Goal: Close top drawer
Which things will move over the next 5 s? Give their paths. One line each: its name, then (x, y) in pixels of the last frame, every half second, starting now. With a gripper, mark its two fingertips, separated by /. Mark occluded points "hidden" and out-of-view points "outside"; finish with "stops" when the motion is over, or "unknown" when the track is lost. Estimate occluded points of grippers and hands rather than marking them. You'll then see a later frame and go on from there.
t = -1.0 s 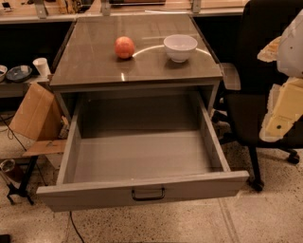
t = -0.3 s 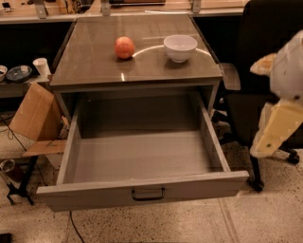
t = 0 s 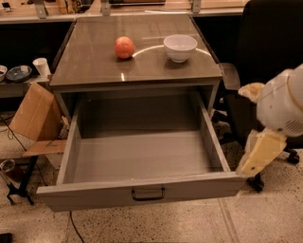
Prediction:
grey drawer with black handle: (143, 150) (143, 150) (143, 150) (143, 150) (143, 150) (142, 146) (142, 142) (142, 132) (142, 123) (140, 118) (140, 116)
white gripper with yellow fingers: (239, 92)/(240, 174) (229, 134)/(233, 199) (232, 178)/(233, 205) (223, 192)/(224, 204) (211, 197)/(212, 203) (203, 191)/(205, 196) (200, 184)/(202, 189) (198, 164)/(204, 196) (196, 143)/(206, 202) (185, 136)/(196, 185) (179, 135)/(186, 172)

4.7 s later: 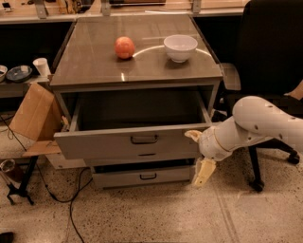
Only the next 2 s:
grey drawer with black handle: (140, 116) (140, 116) (140, 115) (140, 111) (139, 104)
white gripper with yellow fingers: (185, 134)/(196, 185) (177, 136)/(181, 166) (173, 136)/(175, 149) (173, 132)/(173, 142) (175, 118)/(174, 147)

